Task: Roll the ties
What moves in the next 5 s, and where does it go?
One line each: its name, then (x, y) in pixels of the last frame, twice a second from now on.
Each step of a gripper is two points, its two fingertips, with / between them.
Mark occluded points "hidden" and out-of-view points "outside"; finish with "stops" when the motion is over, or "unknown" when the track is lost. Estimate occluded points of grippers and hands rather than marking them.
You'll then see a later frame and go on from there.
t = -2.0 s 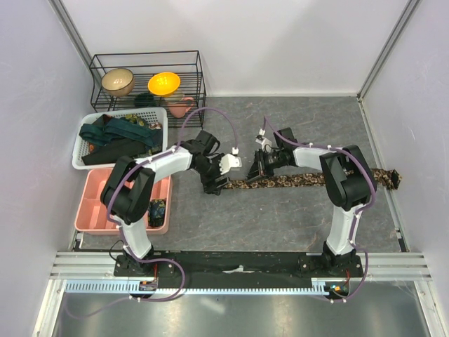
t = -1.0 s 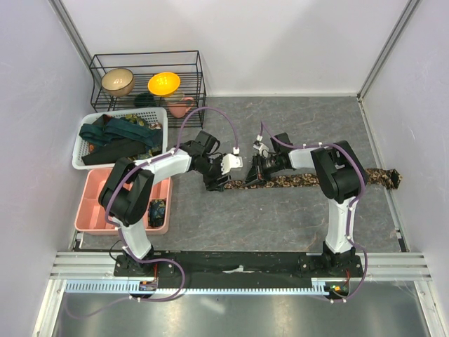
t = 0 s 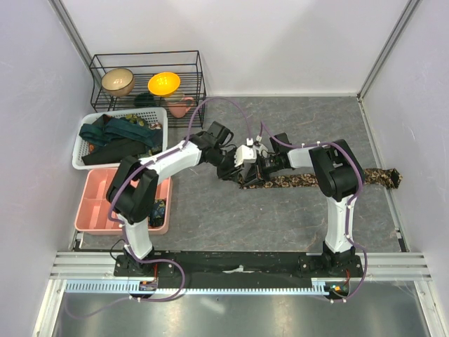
robot's right gripper: (242, 185)/(243, 185) (242, 184)/(243, 185) (253, 181)/(257, 183) (253, 180)/(255, 181) (246, 177)/(248, 178) (249, 173)/(252, 177) (245, 176)/(249, 179) (244, 174)/(247, 178) (246, 178)/(246, 178) stops

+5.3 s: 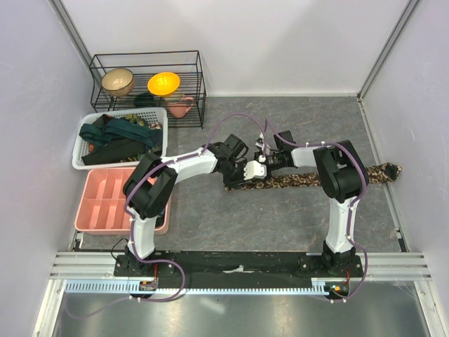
robot's left gripper: (239, 182)/(239, 188) (238, 183)/(238, 188) (236, 182)/(236, 189) (228, 180)/(227, 192) (228, 181)/(228, 190) (240, 178)/(240, 184) (242, 182)/(242, 186) (237, 185)/(237, 189) (237, 185)/(237, 189) (237, 182)/(237, 194) (241, 175)/(241, 191)

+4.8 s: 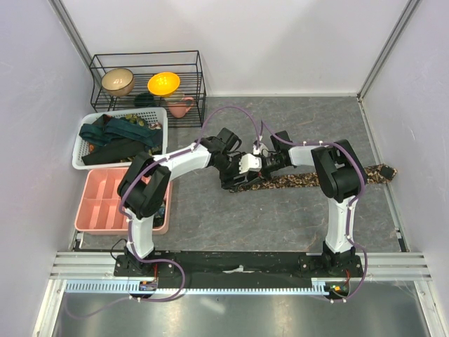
robot's left gripper: (237, 175)/(238, 190) (242, 181)/(242, 192) (240, 182)/(239, 193) (232, 182)/(232, 194) (236, 176)/(237, 190) (237, 181)/(237, 193) (245, 178)/(245, 185) (247, 182)/(247, 189) (246, 184)/(246, 188) stops

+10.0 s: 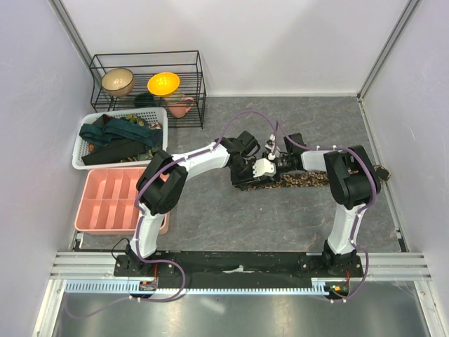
robot's left gripper: (244, 184)/(244, 190) (244, 183)/(244, 191) (241, 169)/(242, 188) (253, 175)/(253, 192) (250, 183)/(249, 193) (235, 172)/(238, 191) (239, 163)/(244, 185) (246, 173)/(247, 191) (246, 184)/(246, 199) (248, 188)/(248, 194) (246, 184)/(247, 190)
robot's right gripper: (249, 182)/(252, 185) (250, 185)/(250, 185) (251, 186)/(251, 186) (250, 186)/(250, 186) (250, 187)/(250, 187) (250, 188)/(250, 188) (252, 188)/(252, 188) (252, 191)/(252, 191) (252, 193)/(252, 193) (252, 189)/(253, 190) (254, 180)/(257, 182)

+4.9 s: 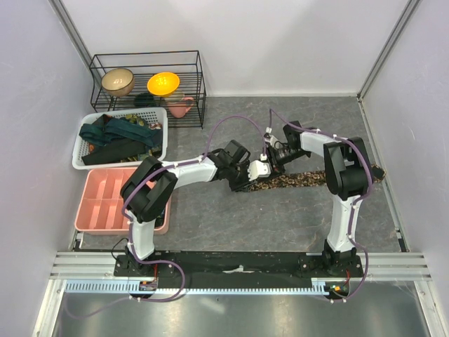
robot's left gripper: (246, 184)/(247, 190) (245, 184)/(246, 190) (244, 186)/(245, 191) (244, 186)/(245, 191) (243, 183)/(244, 189) (241, 185)/(243, 190) (241, 185)/(243, 190) (240, 186)/(242, 191) (239, 182)/(243, 193) (238, 178)/(244, 191) (244, 182)/(248, 189)
robot's right gripper: (255, 179)/(259, 181) (248, 179)/(252, 181) (247, 182)/(251, 184) (256, 179)/(259, 181) (258, 179)/(261, 181) (255, 177)/(258, 179) (247, 181)/(249, 183) (245, 183)/(246, 184) (247, 184)/(247, 184) (252, 183)/(252, 183) (252, 183)/(252, 183)

